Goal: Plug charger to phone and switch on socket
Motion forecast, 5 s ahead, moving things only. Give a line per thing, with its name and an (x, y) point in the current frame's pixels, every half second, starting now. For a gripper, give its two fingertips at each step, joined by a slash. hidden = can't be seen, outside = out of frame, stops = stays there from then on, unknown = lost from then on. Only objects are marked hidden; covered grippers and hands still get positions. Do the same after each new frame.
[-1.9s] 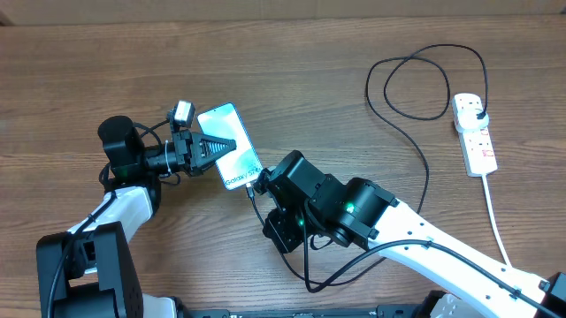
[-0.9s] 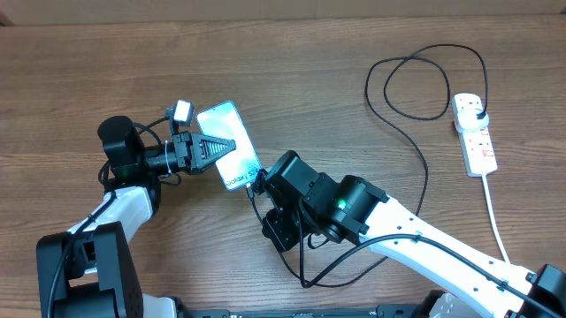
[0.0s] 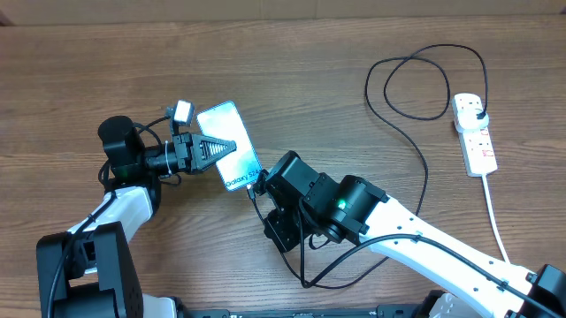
robot's right gripper: (270, 232)/(270, 232) (271, 231)/(271, 231) (271, 231)/(271, 231) (273, 230)/(273, 230) (274, 231)/(274, 231) (274, 231)/(274, 231) (273, 230)/(273, 230) (272, 230)/(272, 230) (269, 230)/(269, 230) (270, 228)/(270, 228) (263, 220)/(265, 218)

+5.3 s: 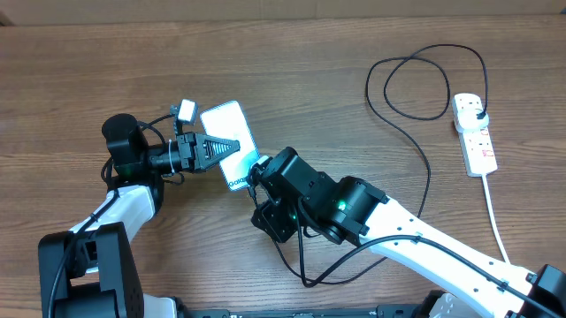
Galaxy smartphone: (231, 146) (229, 144) (226, 141) (224, 137) (225, 136) (233, 144) (271, 149) (313, 140) (306, 148) (293, 159) (287, 162)
black charger cable plug: (251, 191) (250, 189) (249, 186) (247, 182) (249, 180) (253, 192) (286, 198) (324, 188) (305, 191) (291, 199) (285, 201)
robot's left gripper: (238, 146)/(238, 146) (238, 146)/(238, 146) (235, 142)/(235, 142) (234, 138)/(234, 138) (234, 136)/(234, 136) (246, 148)/(246, 148) (260, 148)/(260, 148) (323, 138)/(323, 138) (306, 145)/(306, 145) (297, 159)/(297, 159) (290, 163)/(291, 163)
robot's right gripper: (257, 221)/(270, 209) (256, 210)/(258, 208) (254, 198)/(254, 198) (251, 193)/(252, 193) (252, 190)/(253, 190) (246, 184)/(255, 176) (266, 204)/(291, 186) (359, 181)/(410, 167) (371, 180)/(430, 168) (359, 183)/(417, 172) (335, 180)/(390, 170)

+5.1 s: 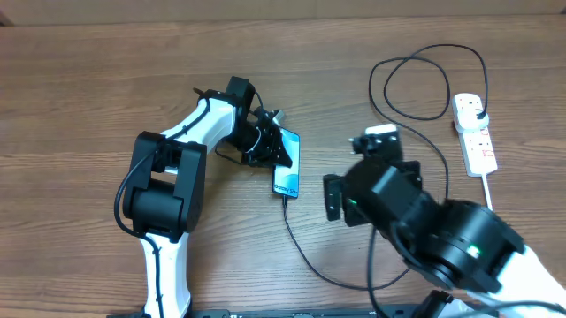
robot's left gripper: (288, 164)/(290, 164) (278, 168)/(289, 166) (271, 165)/(294, 161) (269, 165)/(295, 160) (251, 172)/(287, 167) (207, 138)/(255, 137) (164, 198)/(214, 186) (117, 232)/(171, 213) (111, 239)/(166, 219) (84, 259)/(136, 225) (83, 259)/(135, 226)
robot's right gripper: (328, 181)/(383, 170) (305, 195)/(355, 181) (296, 191)/(345, 180) (281, 191)/(330, 180) (287, 189)/(325, 181) (396, 153)/(396, 153) (491, 143)/(491, 143) (505, 130)/(505, 130) (504, 126)/(504, 126) (494, 127)/(494, 127) (487, 131)/(487, 131)

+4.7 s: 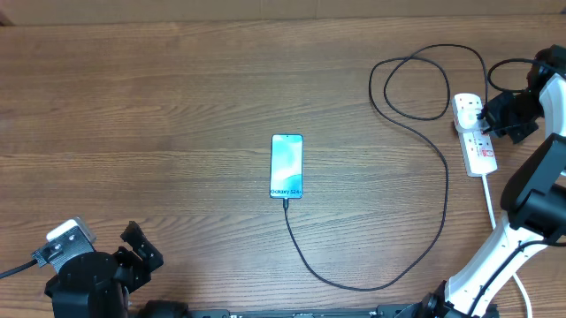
robot's left gripper: (83, 259)/(135, 226) (83, 259)/(135, 226) (83, 259)/(135, 226) (81, 264)/(132, 230) (66, 295)/(113, 257) (65, 295)/(113, 257) outside/(108, 285) outside/(107, 286) outside/(103, 282) (104, 226)/(140, 200) (136, 193)/(178, 182)
robot's right gripper: (486, 131)/(486, 131) (488, 130)/(488, 130) (482, 134)/(482, 134) (474, 129)/(474, 129) (532, 80)/(532, 80) outside outside outside outside outside outside

